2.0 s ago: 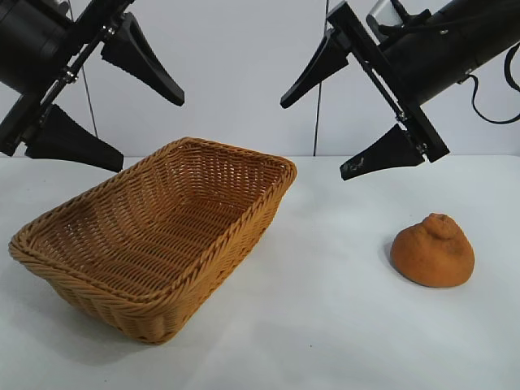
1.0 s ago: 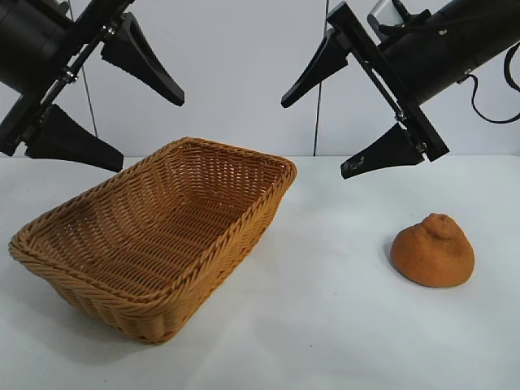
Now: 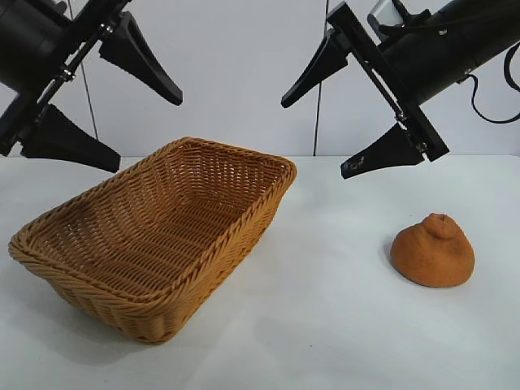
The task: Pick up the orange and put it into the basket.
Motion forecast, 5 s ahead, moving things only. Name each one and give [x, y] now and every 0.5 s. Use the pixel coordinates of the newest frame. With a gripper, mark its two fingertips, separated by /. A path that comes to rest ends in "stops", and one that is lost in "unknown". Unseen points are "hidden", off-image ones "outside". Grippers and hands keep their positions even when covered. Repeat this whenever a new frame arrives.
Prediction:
brown wicker basket: [153, 236] [153, 236] [153, 236] [153, 236] [153, 236] [153, 236] [168, 233] [186, 224] [195, 215] [204, 207] [217, 225]
left gripper: [180, 102]/[117, 167] [92, 126]/[0, 176] [80, 155]/[0, 207] [94, 202]/[7, 271] [108, 245]/[28, 310] [113, 271]/[46, 329] [99, 282]/[77, 312] [95, 254]/[85, 273] [94, 233]/[80, 246] [93, 212]/[75, 218] [112, 226]/[95, 230]

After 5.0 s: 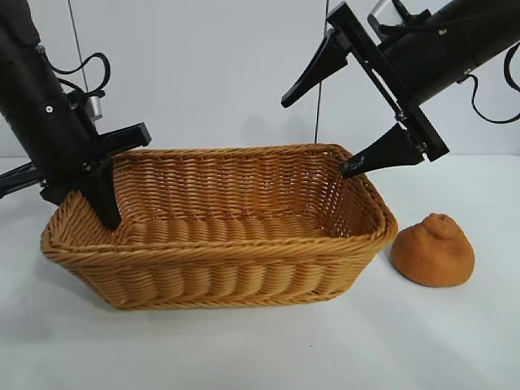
brown wicker basket: [219, 227] [219, 240] [218, 245] stops
left gripper: [114, 227]/[97, 232] [118, 241]/[100, 245] [145, 232]/[74, 245] [124, 170]/[56, 186] outside outside outside outside outside outside outside
right gripper: [284, 104]/[343, 173] [284, 104]/[343, 173] [284, 104]/[343, 173] [284, 104]/[343, 173] [283, 104]/[343, 173] [283, 104]/[343, 174] [283, 105]/[343, 174] [283, 105]/[343, 174] [283, 105]/[343, 174] [281, 106]/[341, 176] [332, 118]/[405, 163]

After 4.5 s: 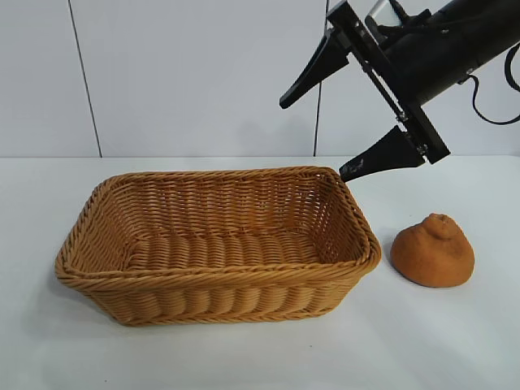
soft toy orange: [432, 252] [432, 252] [432, 252] [432, 252] [432, 252] [433, 250] [436, 241] [439, 207] [411, 131] [302, 132] [235, 182]
right gripper: [281, 106]/[341, 176] [335, 118]/[408, 162] [388, 131]/[474, 148] [399, 164]/[485, 177] [403, 196]/[486, 210] [403, 227]/[478, 240] [418, 230]/[464, 231] [428, 205]/[455, 199] [400, 130]/[427, 126] [292, 133]/[317, 129] [223, 182]/[253, 178]

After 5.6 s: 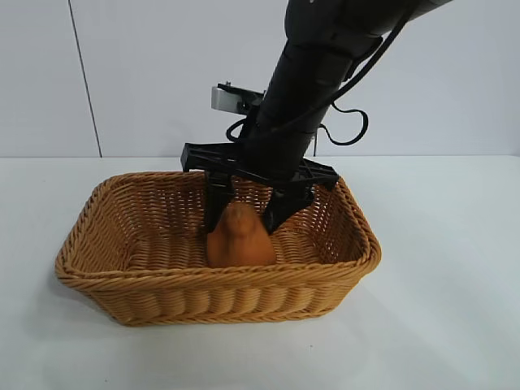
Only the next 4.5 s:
right gripper: [210, 231]/[267, 232] [207, 197]/[290, 197] [242, 139]/[325, 137] [346, 115]/[425, 116] [416, 141]/[479, 144] [468, 164]/[518, 167] outside outside outside outside

